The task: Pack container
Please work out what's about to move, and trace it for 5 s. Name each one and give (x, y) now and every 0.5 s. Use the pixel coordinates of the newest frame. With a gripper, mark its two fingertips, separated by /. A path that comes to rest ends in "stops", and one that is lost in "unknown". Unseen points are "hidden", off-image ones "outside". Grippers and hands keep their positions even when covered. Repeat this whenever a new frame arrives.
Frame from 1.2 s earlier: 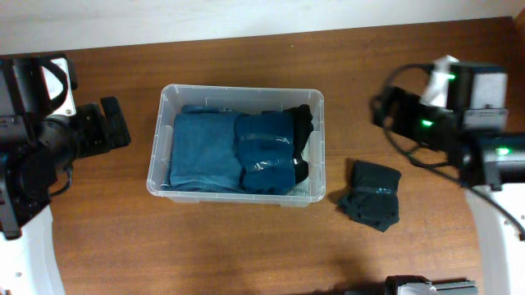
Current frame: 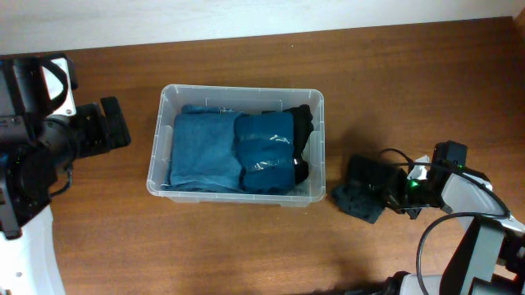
dark taped cloth bundle: (367, 188) (353, 141) (271, 119) (228, 143) (222, 149) stops
right gripper: (376, 195)/(377, 180) (363, 150)/(364, 137) (287, 133)/(287, 119) (245, 147)/(245, 134) (274, 154)/(269, 128) (311, 147)/(347, 123) (335, 159)/(381, 143) (357, 177)/(401, 169) (374, 191)/(416, 189) stops

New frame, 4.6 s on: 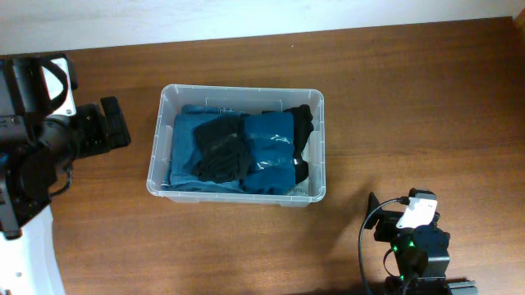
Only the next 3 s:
left gripper: (110, 98)/(64, 56) (108, 98)/(62, 56) (136, 137)/(87, 117) (173, 192)/(124, 188) (182, 207)/(134, 205) stops

